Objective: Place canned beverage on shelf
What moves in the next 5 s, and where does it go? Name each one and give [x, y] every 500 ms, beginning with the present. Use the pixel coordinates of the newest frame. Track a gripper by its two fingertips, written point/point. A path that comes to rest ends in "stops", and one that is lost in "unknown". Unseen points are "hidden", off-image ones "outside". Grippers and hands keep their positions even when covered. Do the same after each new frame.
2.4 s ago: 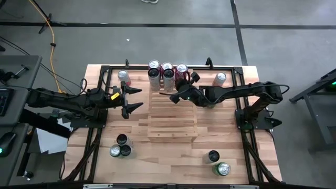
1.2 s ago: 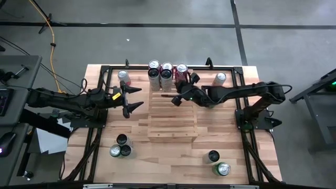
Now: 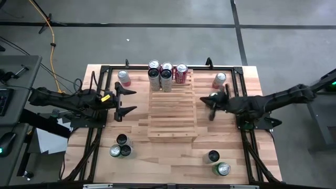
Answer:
robot's left gripper: [137, 93]/[137, 107] [139, 92]/[140, 106] [139, 92]/[140, 105] [139, 92]/[140, 106] [139, 92]/[140, 105] [139, 92]/[140, 105] [139, 105]/[134, 118] [133, 126]/[130, 140] [125, 132]/[122, 146] stops
robot's right gripper: [200, 99]/[200, 99] [196, 102]/[196, 102] [191, 103]/[191, 103] stops

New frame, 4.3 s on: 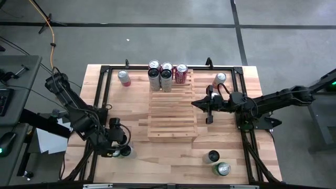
tall white can with black lid: [125, 141] [124, 141] [124, 141] [124, 141] [124, 141] [124, 141] [120, 138] [128, 114] [141, 111] [150, 101] [154, 94]
robot's left gripper: [125, 133]/[122, 147] [123, 133]/[121, 146] [123, 130]/[121, 143] [123, 130]/[120, 143] [123, 132]/[121, 145] [125, 131]/[123, 144] [119, 127]/[118, 136] [123, 108]/[124, 119] [139, 102]/[139, 113] [144, 93]/[146, 104] [148, 84]/[151, 94]

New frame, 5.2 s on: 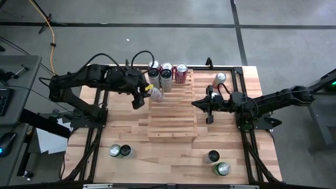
robot's left gripper: [146, 84]/[149, 93] [143, 82]/[146, 90] [148, 84]/[151, 93] [147, 82]/[151, 93] [148, 81]/[152, 92] [151, 81]/[154, 91] [151, 81]/[155, 91] [152, 80]/[156, 91] stops

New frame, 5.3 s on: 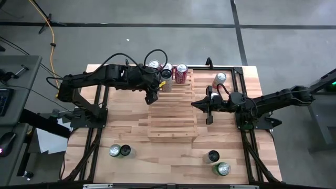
robot's left gripper: [154, 79]/[159, 89] [154, 78]/[159, 89] [155, 75]/[159, 86] [148, 74]/[151, 87] [134, 85]/[137, 97] [134, 93]/[137, 104] [133, 87]/[137, 96] [141, 93]/[141, 93] [146, 94]/[146, 94] [149, 94]/[149, 94] [150, 93]/[150, 93]

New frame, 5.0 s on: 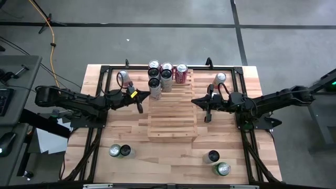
robot's left gripper: [150, 93]/[150, 93] [146, 89]/[146, 89] [140, 91]/[140, 91] [140, 91]/[140, 91] [140, 91]/[140, 91] [140, 91]/[140, 91] [140, 91]/[140, 91] [140, 91]/[140, 91] [140, 91]/[140, 91] [140, 91]/[140, 91] [140, 103]/[139, 107]

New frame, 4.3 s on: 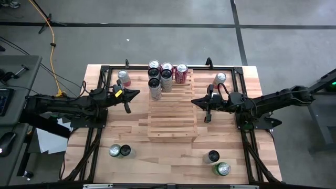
tall white can with black lid: [128, 152] [128, 152] [128, 152] [128, 152] [128, 152] [128, 152] [126, 152] hidden hidden [136, 136] [157, 112]
robot's left gripper: [140, 91]/[140, 91] [140, 96]/[140, 98] [140, 103]/[138, 112] [140, 102]/[136, 113] [139, 129]/[135, 141] [131, 147]/[128, 160] [127, 142]/[126, 154] [128, 141]/[127, 153] [126, 140]/[125, 150] [134, 127]/[133, 139] [158, 96]/[160, 107]

